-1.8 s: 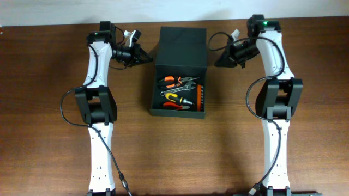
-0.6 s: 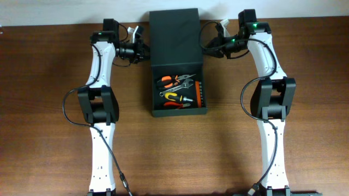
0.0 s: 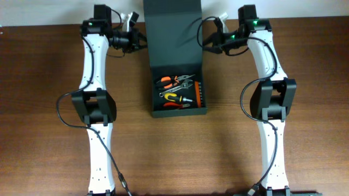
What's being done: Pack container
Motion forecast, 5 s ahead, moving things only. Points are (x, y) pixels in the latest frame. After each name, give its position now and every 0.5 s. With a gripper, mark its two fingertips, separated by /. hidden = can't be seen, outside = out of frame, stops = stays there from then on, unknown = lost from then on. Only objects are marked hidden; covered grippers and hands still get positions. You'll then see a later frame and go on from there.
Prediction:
dark green box with hinged lid: (176, 58) (176, 61) (177, 78) (179, 94) (179, 97) stops
robot's left gripper: (153, 42)/(153, 42) (152, 43)/(152, 43) (158, 48)/(158, 48) (147, 44)/(147, 44) (137, 36)/(140, 36) (131, 35)/(137, 36) (128, 37)/(135, 38) (124, 26)/(135, 29) (147, 51)/(153, 53) (167, 57)/(172, 60) (172, 62)/(176, 64)
robot's right gripper: (199, 46)/(199, 46) (203, 35)/(203, 35) (203, 50)/(203, 51) (210, 55)/(210, 55) (185, 70)/(186, 70) (170, 87)/(171, 86) (206, 93)/(210, 89) (199, 113)/(205, 108) (195, 123)/(195, 123) (192, 127)/(192, 127) (192, 130)/(192, 130)

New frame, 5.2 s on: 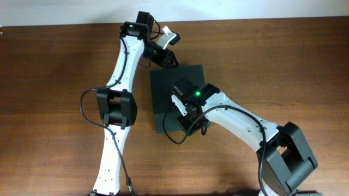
dark green box with hinged lid: (179, 99) (179, 96) (177, 93) (175, 90) (177, 87) (180, 80) (177, 79) (177, 78) (177, 78) (177, 78) (170, 78)
robot's left gripper: (175, 63)/(179, 65) (175, 63)/(179, 65) (174, 62)/(178, 64) (173, 60)/(177, 62) (172, 57)/(176, 60) (170, 57)/(177, 61) (141, 42)/(156, 48) (103, 30)/(121, 34) (100, 33)/(119, 37) stops
robot's right gripper: (190, 129)/(190, 129) (181, 121)/(181, 121) (177, 124)/(177, 124) (173, 120)/(173, 120) (178, 114)/(178, 114) (186, 106)/(186, 106) (177, 78)/(179, 77) (213, 60)/(216, 59) (223, 69)/(225, 69) (218, 77)/(219, 77) (201, 84)/(202, 84)

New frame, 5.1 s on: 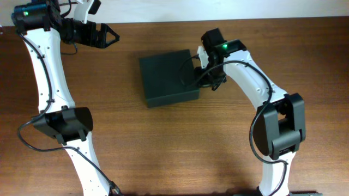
robot's right gripper: (200, 87)/(201, 86) (203, 82)/(203, 82) (249, 25)/(251, 25) (315, 32)/outside (330, 90)/outside outside (291, 104)/(334, 104) (257, 118)/(288, 118) (253, 122)/(282, 123) (255, 120)/(284, 122) (256, 120)/(284, 122)

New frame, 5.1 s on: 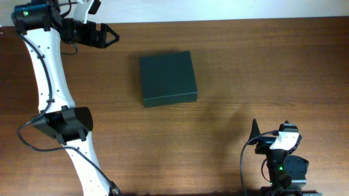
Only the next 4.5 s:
robot's left gripper: (100, 34)/(119, 38) (100, 34)/(120, 39) (83, 9)/(114, 24) (87, 48)/(120, 64) (101, 100)/(130, 113) (105, 116)/(133, 128) (100, 119)/(129, 127) (80, 126)/(110, 122) stops

